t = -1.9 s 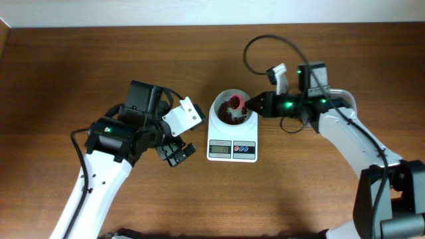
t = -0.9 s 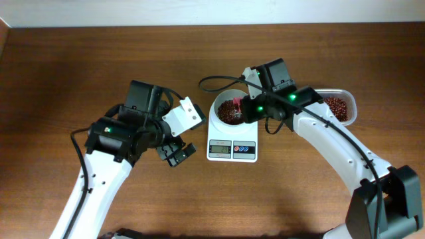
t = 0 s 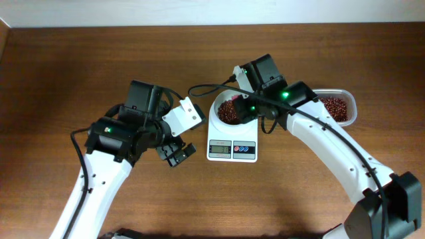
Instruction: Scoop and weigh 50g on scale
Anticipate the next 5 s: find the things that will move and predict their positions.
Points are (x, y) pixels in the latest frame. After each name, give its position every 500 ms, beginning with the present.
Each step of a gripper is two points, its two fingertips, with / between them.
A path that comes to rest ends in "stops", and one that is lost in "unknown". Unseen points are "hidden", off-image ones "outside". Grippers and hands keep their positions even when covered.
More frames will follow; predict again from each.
pink measuring scoop: (239, 102) (243, 101) (253, 101) (328, 99) (343, 102) (340, 101) (341, 101) (330, 103) (324, 107) (334, 110) (335, 100)
robot's right gripper: (240, 105)/(240, 105) (245, 105)/(246, 104) (250, 101)/(250, 101) (340, 97)/(340, 97) (346, 99)/(347, 99) (339, 96)/(339, 96) (345, 99)/(345, 99) (330, 101)/(330, 101) (323, 105)/(323, 105) (343, 111)/(343, 111) (344, 105)/(344, 105)

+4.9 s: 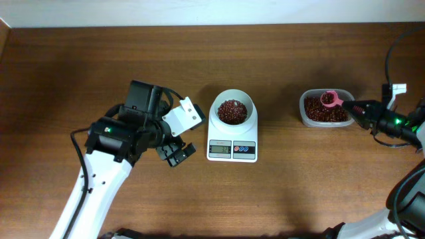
pink measuring scoop: (335, 100) (335, 98) (316, 97) (270, 100) (253, 101) (247, 102) (246, 100) (246, 98) (243, 98) (239, 97) (238, 95)
robot's right gripper: (344, 104)/(344, 104) (344, 106)/(344, 106) (330, 98)/(330, 98) (278, 102)/(278, 103) (261, 101)/(261, 101) (250, 101)/(250, 101) (250, 101)/(251, 101) (248, 101)/(248, 101) (247, 99)/(247, 99) (245, 100)/(245, 100) (243, 96)/(243, 96)

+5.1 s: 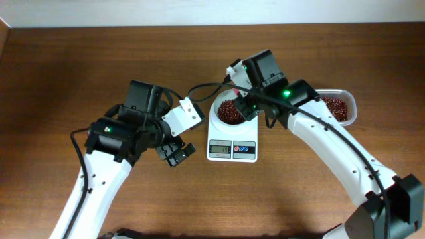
pink measuring scoop: (238, 94) (329, 86) (325, 100) (335, 99) (348, 100) (350, 105) (344, 111) (337, 116) (327, 116) (341, 114) (343, 102)
robot's right gripper: (243, 96)/(243, 96) (331, 87)/(331, 87) (329, 100)/(330, 100) (347, 96)/(347, 96) (355, 102)/(355, 102) (348, 106)/(349, 106) (348, 115)/(348, 115) (338, 118)/(338, 118) (331, 116)/(331, 116) (347, 115)/(347, 115) (351, 105)/(351, 105)

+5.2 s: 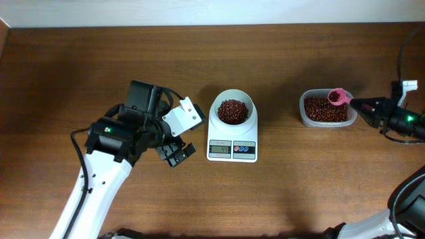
pink measuring scoop: (343, 98) (299, 97) (267, 98) (244, 105) (240, 106) (241, 103) (240, 101) (236, 101) (236, 101) (233, 103) (237, 99)
robot's right gripper: (352, 101)/(352, 102) (310, 98)/(310, 98) (273, 96)/(273, 96) (247, 104)/(247, 104) (249, 99)/(249, 99) (246, 102)/(246, 102) (244, 101)/(244, 101) (241, 102)/(241, 102) (241, 102)/(241, 102) (237, 103)/(237, 103) (244, 98)/(244, 98)

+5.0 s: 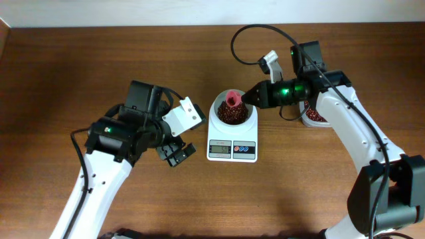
pink measuring scoop: (237, 99) (235, 96) (253, 93) (270, 91) (291, 91) (327, 102) (345, 105) (330, 101) (314, 99) (297, 96) (276, 91)
robot's right gripper: (244, 98)/(244, 98) (242, 95)/(242, 95) (239, 93)/(240, 93) (267, 84)/(267, 84) (304, 92)/(304, 92) (340, 104)/(340, 104) (354, 107)/(354, 107) (331, 101)/(331, 101) (332, 98)/(333, 98) (292, 98)/(292, 98) (271, 96)/(271, 96)

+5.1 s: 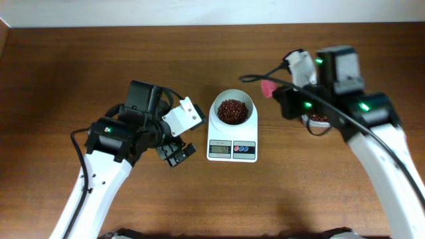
pink measuring scoop: (272, 90) (296, 115) (320, 139) (353, 153) (341, 161) (327, 151) (321, 149) (318, 148) (318, 147) (314, 147) (310, 146)
robot's right gripper: (276, 93)/(277, 93) (299, 124)/(299, 124) (323, 146)/(323, 146) (351, 160)/(351, 160) (329, 161)/(330, 161) (319, 155)/(319, 156) (313, 154)/(314, 154) (313, 156)/(313, 156) (309, 149)/(317, 158) (306, 138)/(319, 153) (298, 142)/(311, 157)

